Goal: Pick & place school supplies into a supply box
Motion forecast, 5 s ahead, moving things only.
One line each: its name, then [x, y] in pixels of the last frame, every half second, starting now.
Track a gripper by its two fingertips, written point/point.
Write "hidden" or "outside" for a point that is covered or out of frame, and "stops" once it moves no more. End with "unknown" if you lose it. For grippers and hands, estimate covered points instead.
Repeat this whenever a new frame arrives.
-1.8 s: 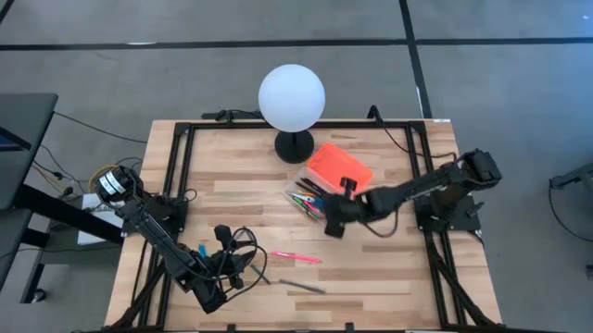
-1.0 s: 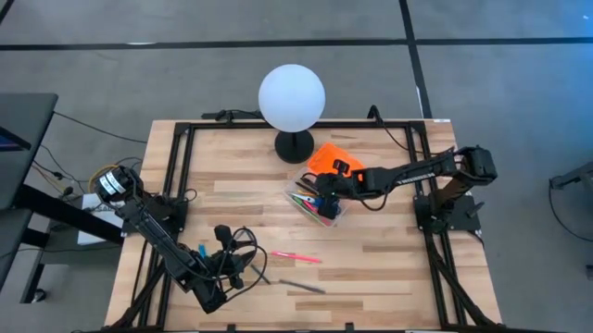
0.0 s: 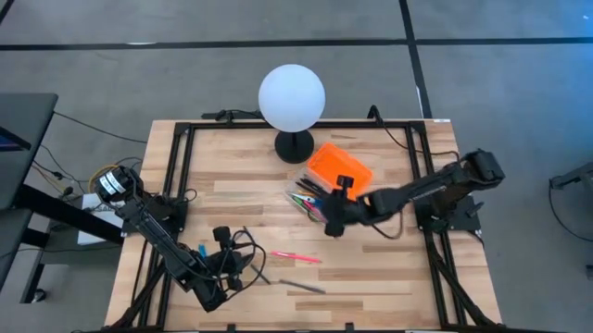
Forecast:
robot's left gripper: [251, 244]/[253, 253] [232, 233]/[236, 240] [227, 236]/[231, 243] [230, 241]/[231, 242] [230, 241]/[230, 242] [239, 248]/[239, 248] [276, 227]/[275, 228] [304, 204]/[304, 205] [303, 196]/[303, 197] [303, 189]/[302, 197] [282, 209]/[280, 215]
robot's right gripper: [323, 203]/[324, 196] [342, 230]/[343, 223] [357, 233]/[359, 226] [362, 234]/[365, 227] [365, 238]/[367, 231] stops

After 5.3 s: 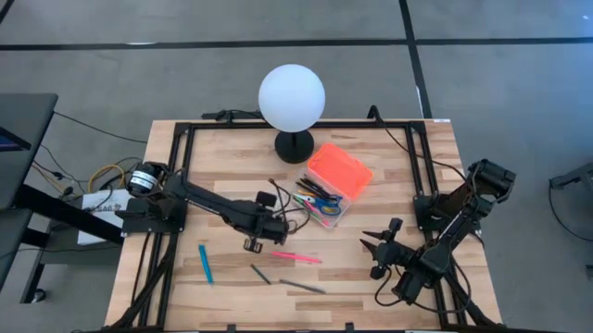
robot's left gripper: [267, 219]/[266, 224] [253, 234]/[252, 238] [249, 233]/[247, 237] [253, 234]/[251, 238] [253, 239]/[252, 243] [253, 240]/[252, 241] [263, 240]/[263, 241] [300, 218]/[300, 218] [307, 195]/[307, 196] [307, 191]/[307, 192] [307, 187]/[307, 193]

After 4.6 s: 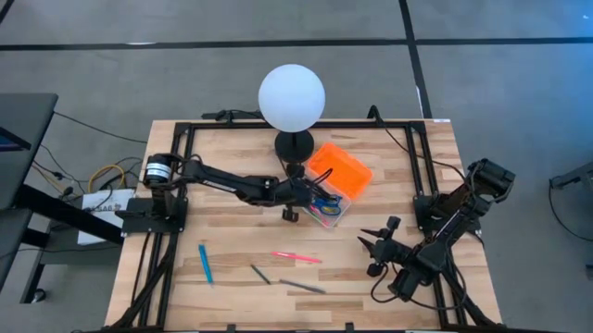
robot's left gripper: [307, 190]/[307, 192] [307, 187]/[306, 194] [285, 216]/[285, 223] [267, 227]/[269, 235] [256, 233]/[257, 241] [253, 251]/[252, 259] [249, 239]/[249, 248] stops
robot's right gripper: [358, 236]/[361, 230] [358, 232]/[361, 226] [353, 239]/[355, 233] [330, 257]/[330, 250] [312, 257]/[311, 250] [297, 270]/[295, 263] [295, 261]/[294, 254] [294, 264]/[293, 257] [295, 263]/[294, 256] [296, 258]/[296, 251] [299, 254]/[299, 253]

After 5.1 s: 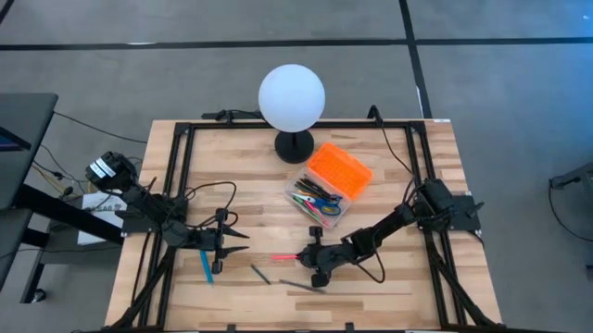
pink pen: [296, 256] [296, 256] [309, 254] [308, 249] [307, 244] [308, 243] [308, 243] [308, 245] stops
robot's right gripper: [299, 254]/[299, 254] [299, 255]/[299, 255] [313, 255]/[313, 255] [315, 219]/[315, 219] [312, 219]/[312, 219] [312, 242]/[312, 241] [309, 245]/[310, 238] [312, 249]/[312, 242] [314, 252]/[313, 249] [315, 254]/[315, 252] [319, 254]/[319, 252]

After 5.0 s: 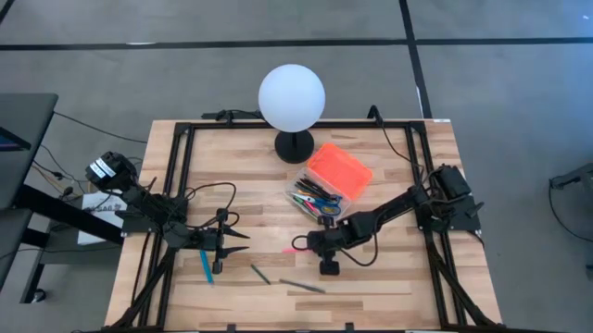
pink pen: [307, 249] [307, 253] [305, 259] [302, 239] [306, 210] [309, 204] [315, 196] stops
robot's left gripper: [250, 239]/[249, 247] [250, 239]/[249, 247] [250, 239]/[249, 247] [250, 239]/[249, 247] [250, 239]/[249, 247] [250, 239]/[249, 247] [250, 239]/[249, 247] [250, 241]/[249, 250] [257, 254]/[255, 262] [258, 265]/[255, 273] [263, 269]/[261, 277]
robot's right gripper: [319, 254]/[319, 252] [314, 254]/[314, 254] [312, 261]/[312, 261] [308, 240]/[308, 240] [313, 210]/[313, 210] [317, 206]/[317, 206] [321, 202]/[323, 198] [319, 208]/[322, 202] [340, 215]/[344, 210] [348, 232]/[353, 226] [353, 249]/[357, 243]

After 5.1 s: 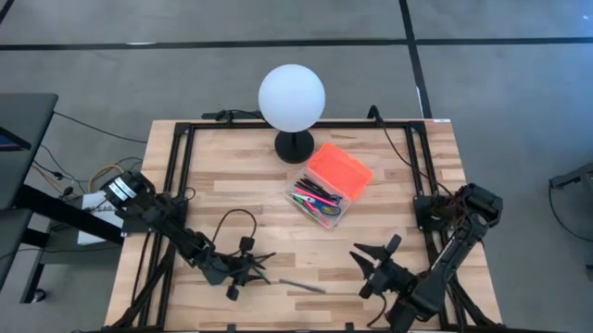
dark green crayon: [260, 274] [260, 274] [260, 274] [261, 272] [262, 269] [262, 264] [263, 258] [263, 252] [273, 240] [290, 221] [305, 201]
robot's left gripper: [266, 270]/[264, 278] [267, 272]/[265, 280] [263, 273]/[261, 280] [261, 269]/[259, 273] [260, 264]/[260, 265] [259, 265]/[258, 267] [257, 264]/[257, 265] [262, 248]/[262, 248] [272, 242]/[272, 242] [297, 217]/[297, 218] [308, 201]/[308, 202]
robot's right gripper: [351, 250]/[354, 243] [342, 297]/[341, 290] [358, 323]/[356, 316] [366, 297]/[364, 289] [365, 262]/[364, 254] [359, 260]/[357, 251] [355, 265]/[354, 257] [353, 267]/[351, 259] [351, 263]/[349, 256] stops

